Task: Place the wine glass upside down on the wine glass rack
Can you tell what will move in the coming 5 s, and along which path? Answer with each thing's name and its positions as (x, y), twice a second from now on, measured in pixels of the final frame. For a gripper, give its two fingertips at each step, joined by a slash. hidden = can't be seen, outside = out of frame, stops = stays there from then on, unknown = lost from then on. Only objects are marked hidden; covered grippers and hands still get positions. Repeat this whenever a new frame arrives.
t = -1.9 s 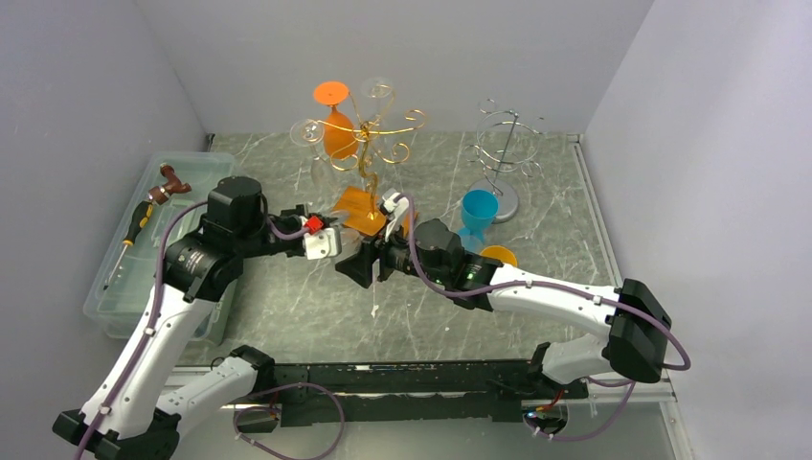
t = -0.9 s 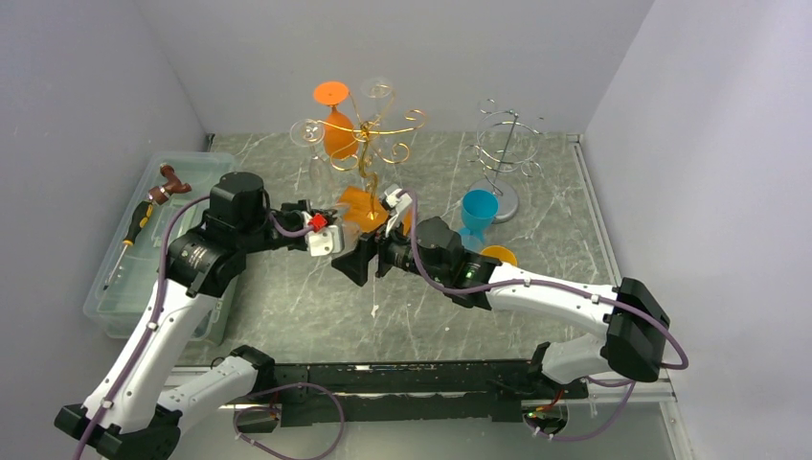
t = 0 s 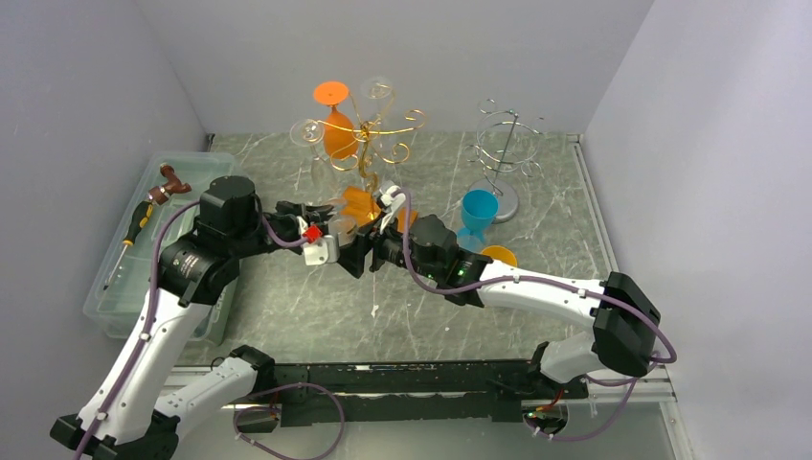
clear wine glass: (345, 220) (358, 201) (372, 182) (368, 180) (364, 178) (360, 176) (355, 174) (349, 174) stops
robot's left gripper: (333, 212)/(333, 212) (327, 183)/(335, 222) (305, 164)/(322, 210) (281, 149)/(306, 192) (274, 145)/(301, 187) (272, 149)/(299, 191) (276, 154)/(302, 196) (275, 155)/(301, 197) (276, 156)/(302, 198) stops
robot's right gripper: (330, 250)/(348, 233) (348, 232)/(368, 214) (360, 207)/(381, 191) (352, 200)/(373, 185) (352, 197)/(374, 184) (350, 193)/(372, 181) (346, 191)/(368, 179) (342, 192)/(363, 179) (337, 194)/(357, 179) stops

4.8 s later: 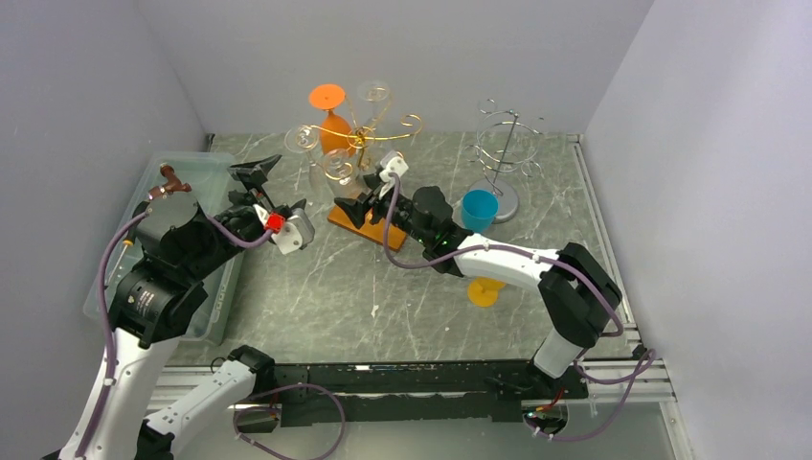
robot's left gripper: (282, 156)/(306, 198) (284, 156)/(307, 198) (284, 157)/(307, 199) (284, 158)/(307, 199) (283, 157)/(307, 199) (283, 157)/(307, 199) (286, 157)/(309, 199) (291, 160)/(313, 201) (302, 150)/(322, 184) (295, 139)/(316, 167) (308, 140)/(321, 160)

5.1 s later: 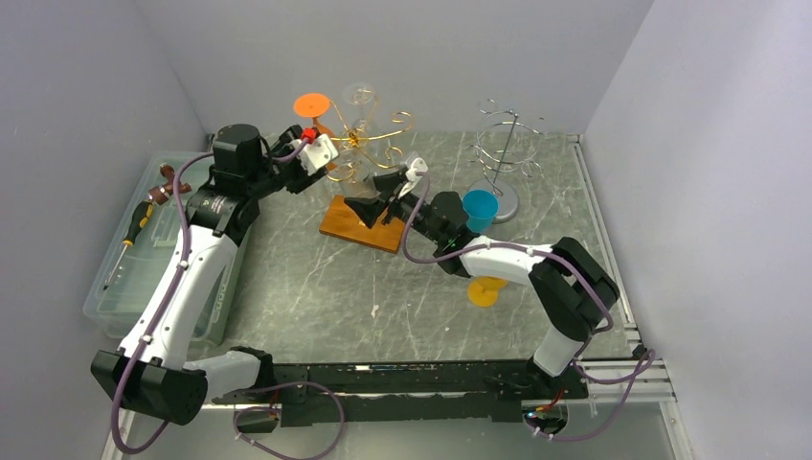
clear wine glass: (354, 180) (355, 181) (357, 184) (371, 199) (382, 214) (367, 224) (350, 230) (337, 233) (334, 229) stops
robot's left gripper: (310, 144)/(322, 164) (312, 144)/(323, 164) (315, 149)/(325, 166) (312, 141)/(330, 174) (327, 168)/(338, 208) (332, 206)/(337, 244) (331, 213)/(333, 226) (324, 223)/(324, 223) (323, 216)/(323, 216) stops
robot's right gripper: (345, 199)/(362, 181) (344, 199)/(365, 186) (342, 199)/(364, 186) (351, 205)/(374, 191) (375, 238)/(395, 222) (355, 250)/(372, 233) (337, 259)/(353, 240) (332, 255)/(354, 232) (336, 252)/(358, 228) (330, 256)/(344, 236) (331, 259)/(346, 237)

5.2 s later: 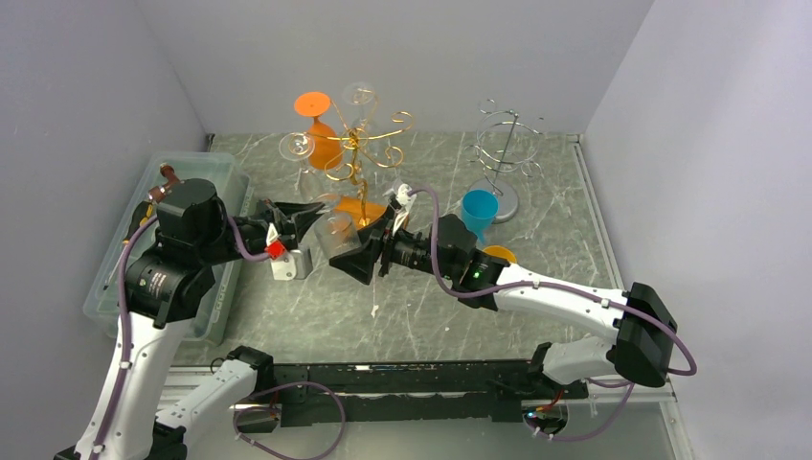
clear wine glass: (335, 225) (344, 216) (360, 201) (370, 185) (361, 184) (352, 182) (345, 182) (341, 184) (341, 186) stops
robot's left gripper: (324, 209)/(324, 209) (323, 191)/(328, 234) (317, 184)/(326, 233) (307, 179)/(321, 228) (303, 178)/(318, 226) (303, 183)/(318, 232) (304, 189)/(318, 238) (304, 189)/(318, 238) (306, 187)/(320, 236) (303, 172)/(320, 217) (311, 166)/(322, 191)
robot's right gripper: (332, 257)/(345, 237) (339, 249)/(357, 228) (355, 227)/(376, 209) (362, 209)/(384, 195) (355, 206)/(376, 193) (346, 204)/(366, 190) (338, 206)/(357, 190) (335, 208)/(352, 190) (338, 212)/(354, 192) stops

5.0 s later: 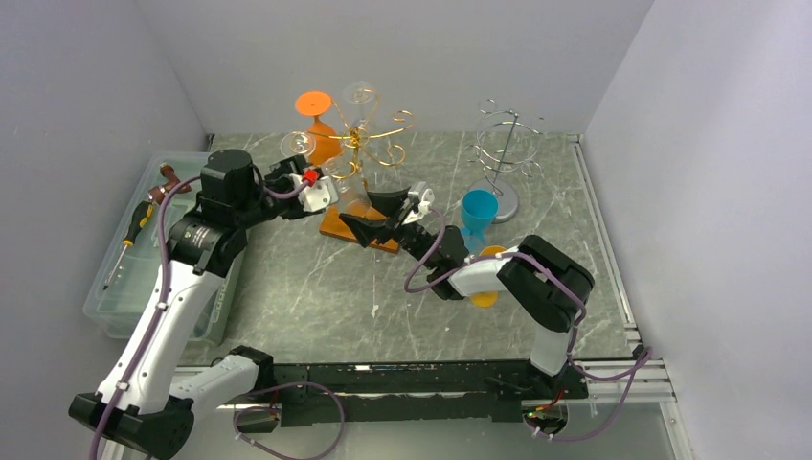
clear wine glass: (346, 189) (346, 191) (346, 191) (346, 191) (345, 189) (342, 188) (351, 178) (368, 165) (381, 148) (386, 147) (415, 160)
gold wine glass rack with wooden base: (360, 173) (359, 174) (359, 174) (359, 174) (359, 174) (359, 174) (362, 172) (366, 169) (365, 165) (372, 160) (394, 166)
orange goblet: (321, 133) (321, 133) (321, 133) (320, 133) (320, 133) (320, 133) (321, 133) (324, 133) (337, 116) (352, 116) (388, 126)
clear champagne flute: (307, 173) (307, 173) (307, 173) (307, 173) (307, 173) (307, 173) (310, 171) (314, 168) (317, 147) (334, 133) (372, 144)
clear stemmed glass: (364, 122) (364, 122) (364, 122) (364, 122) (364, 122) (364, 122) (364, 120) (364, 118) (371, 109) (388, 112) (423, 128)
robot's left gripper: (312, 165)/(322, 189) (328, 167)/(332, 179) (328, 173)/(328, 173) (329, 176)/(329, 176) (329, 176)/(329, 176) (329, 176)/(329, 176) (329, 179)/(329, 179) (353, 204)/(353, 209) (362, 238)/(361, 245) (358, 244)/(357, 251) (353, 245)/(352, 250)
robot's right gripper: (342, 212)/(358, 193) (340, 215)/(356, 195) (340, 213)/(354, 194) (334, 215)/(348, 196) (328, 213)/(341, 194) (322, 210)/(335, 191) (323, 209)/(336, 189) (342, 194)/(355, 182) (384, 179)/(384, 179) (373, 192)/(373, 192) (358, 237)/(358, 237)

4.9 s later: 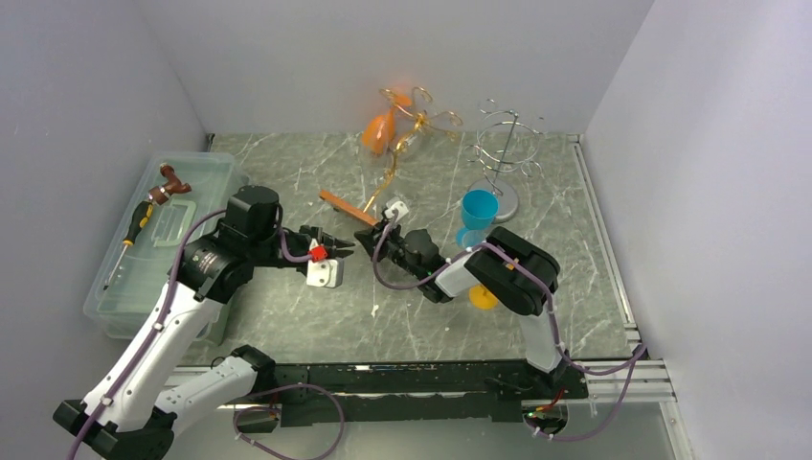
clear wine glass: (412, 159) (425, 167) (431, 172) (431, 172) (431, 172) (431, 172) (431, 172) (430, 170) (428, 168) (420, 164) (408, 159)
gold wine glass rack with wooden base: (392, 164) (402, 174) (407, 179) (407, 179) (407, 179) (407, 179) (406, 178) (402, 173) (396, 173) (386, 177) (373, 181)
orange goblet: (384, 126) (402, 129) (411, 131) (411, 131) (411, 131) (411, 131) (411, 131) (411, 131) (410, 132) (400, 132) (385, 131)
clear champagne flute: (368, 140) (388, 160) (398, 169) (398, 169) (398, 169) (398, 169) (398, 169) (400, 169) (401, 170) (386, 162) (363, 150)
clear stemmed glass: (420, 126) (435, 138) (443, 144) (443, 144) (443, 144) (443, 144) (443, 144) (443, 144) (441, 144) (430, 143) (416, 141)
robot's left gripper: (354, 246)/(353, 251) (353, 206)/(357, 218) (329, 172)/(341, 187) (354, 187)/(353, 210) (364, 180)/(356, 209) (367, 174)/(356, 205) (367, 182)/(353, 210) (364, 185)/(352, 209) (360, 209)/(352, 224) (356, 234)/(349, 246) (354, 254)/(347, 266)
robot's right gripper: (355, 232)/(355, 232) (360, 230)/(367, 226) (403, 100)/(421, 97) (439, 104)/(454, 101) (445, 101)/(458, 97) (450, 104)/(460, 101) (451, 111)/(458, 108) (450, 110)/(450, 110) (446, 112)/(446, 112) (414, 106)/(415, 106) (391, 116)/(391, 115)

